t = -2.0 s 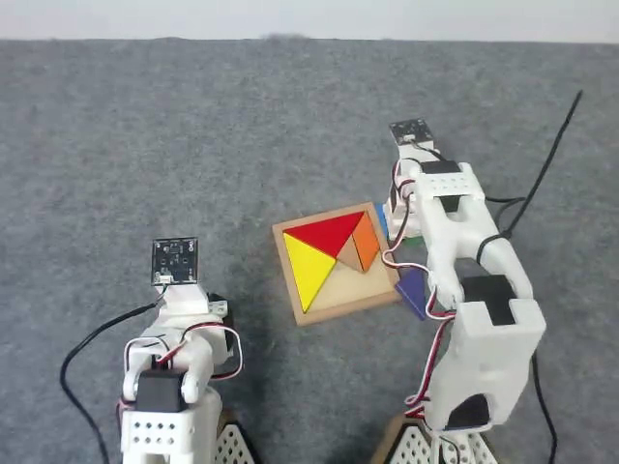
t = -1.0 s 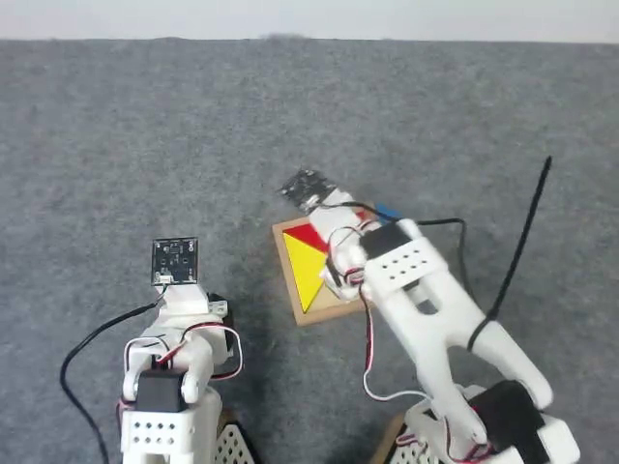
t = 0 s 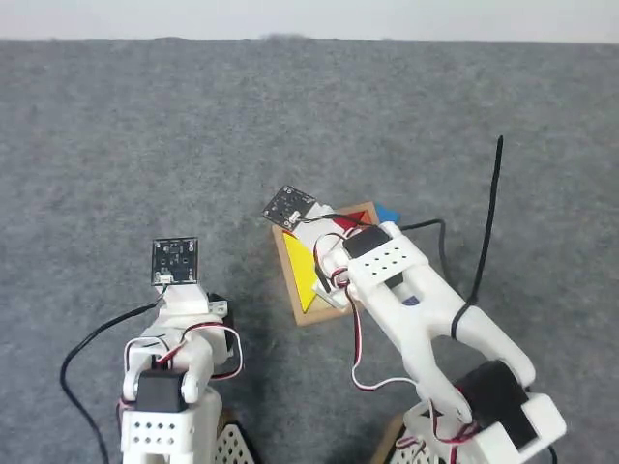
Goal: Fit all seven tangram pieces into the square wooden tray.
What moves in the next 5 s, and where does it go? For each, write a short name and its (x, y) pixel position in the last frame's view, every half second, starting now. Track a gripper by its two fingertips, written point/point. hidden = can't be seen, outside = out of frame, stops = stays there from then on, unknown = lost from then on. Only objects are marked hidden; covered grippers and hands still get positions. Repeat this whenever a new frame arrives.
blue triangle piece: (387, 219) hidden (387, 219) (387, 219) hidden hidden hidden (390, 220) (397, 222) (402, 224) (403, 224)
right gripper: (334, 293)/(359, 268) (384, 276)/(410, 262) (401, 296)/(426, 287) (401, 259)/(426, 251) (379, 228)/(402, 219) (365, 236)/(388, 226) (364, 236)/(386, 226) (376, 224)/(398, 216) (387, 217)/(409, 210) (404, 216)/(427, 211) (388, 230)/(413, 221)

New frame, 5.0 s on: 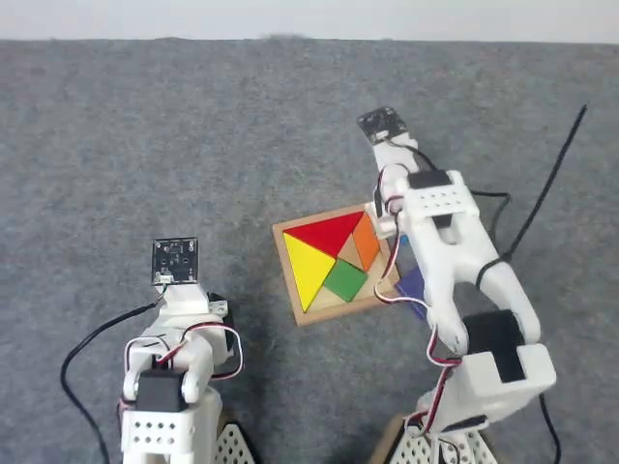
blue triangle piece: (403, 224) (407, 227) (416, 230) hidden hidden hidden hidden hidden hidden hidden hidden
right gripper: (385, 231)/(410, 222) (393, 233)/(418, 225) (404, 229)/(427, 223) (404, 235)/(426, 229) (402, 244)/(424, 237) (364, 269)/(382, 257) (339, 293)/(350, 275) (335, 297)/(341, 277) (332, 300)/(336, 280) (329, 305)/(331, 284) (325, 309)/(326, 288)

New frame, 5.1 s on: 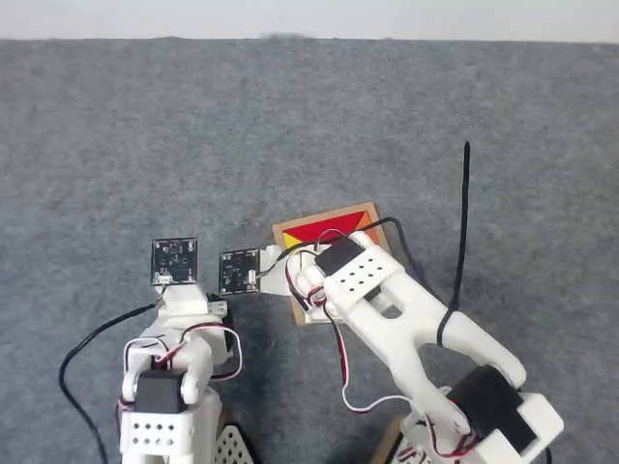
right gripper: (325, 309)/(325, 289) (331, 301)/(337, 284) (336, 292)/(350, 278) (340, 287)/(359, 276) (338, 299)/(356, 286) (336, 311)/(353, 296) (336, 312)/(353, 297) (363, 296)/(381, 286) (390, 292)/(410, 284) (405, 300)/(427, 293) (416, 305)/(439, 298)

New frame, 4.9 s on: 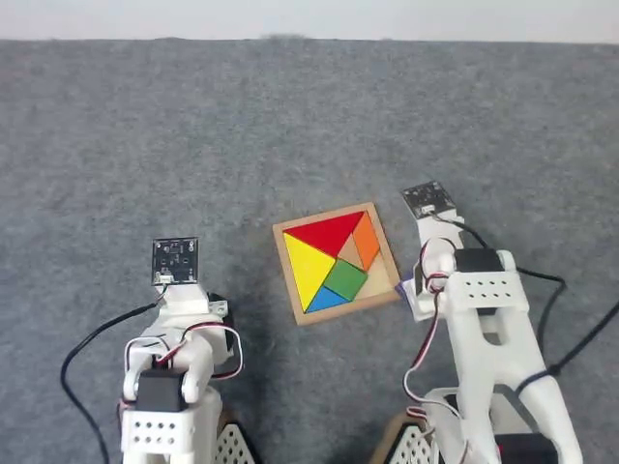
blue triangle piece: (326, 301) (326, 301) (326, 301) (326, 301) (331, 303) (339, 305) stops
purple triangle piece: (413, 290) (414, 291) (414, 292) (416, 293) (429, 293) (448, 286) (437, 276) (402, 271) (378, 267) (380, 263) (388, 268)
right gripper: (418, 306)/(440, 300) (408, 297)/(434, 290) (398, 288)/(427, 280) (390, 283)/(424, 273) (405, 286)/(442, 277) (430, 276)/(462, 273) (418, 268)/(450, 264) (381, 269)/(412, 260) (358, 267)/(389, 256) (362, 264)/(392, 253) (378, 274)/(403, 265)

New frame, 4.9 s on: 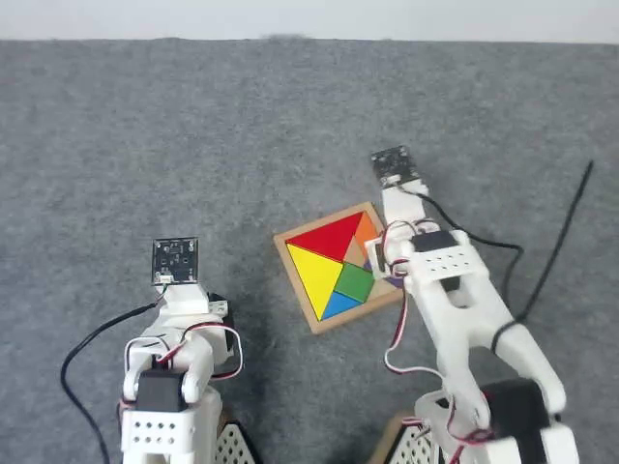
purple triangle piece: (388, 268) hidden (351, 256) (348, 257) (348, 258) (347, 258) (347, 258) (347, 258) (347, 258) (353, 267) (359, 274)
right gripper: (381, 275)/(407, 266) (367, 272)/(389, 264) (353, 271)/(371, 261) (358, 275)/(375, 266) (367, 277)/(384, 269) (376, 279)/(393, 272) (369, 268)/(385, 261) (352, 250)/(368, 244) (338, 247)/(354, 242) (339, 261)/(356, 254) (342, 270)/(358, 262)

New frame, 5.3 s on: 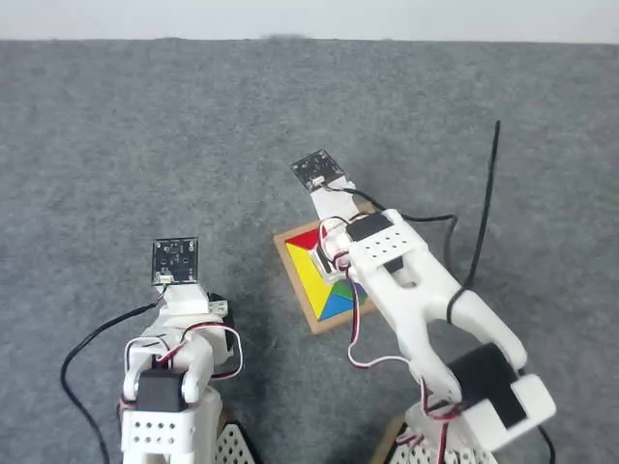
purple triangle piece: (363, 277) (362, 280) (363, 283) (366, 286) (366, 286) (376, 280) hidden hidden hidden (383, 282) hidden
right gripper: (343, 275)/(359, 266) (346, 276)/(361, 268) (352, 279)/(367, 270) (364, 282)/(379, 274) (370, 301)/(386, 292) (381, 290)/(397, 282) (369, 289)/(385, 281) (368, 291)/(384, 283) (371, 292)/(387, 284) (358, 279)/(373, 272) (374, 302)/(390, 294)

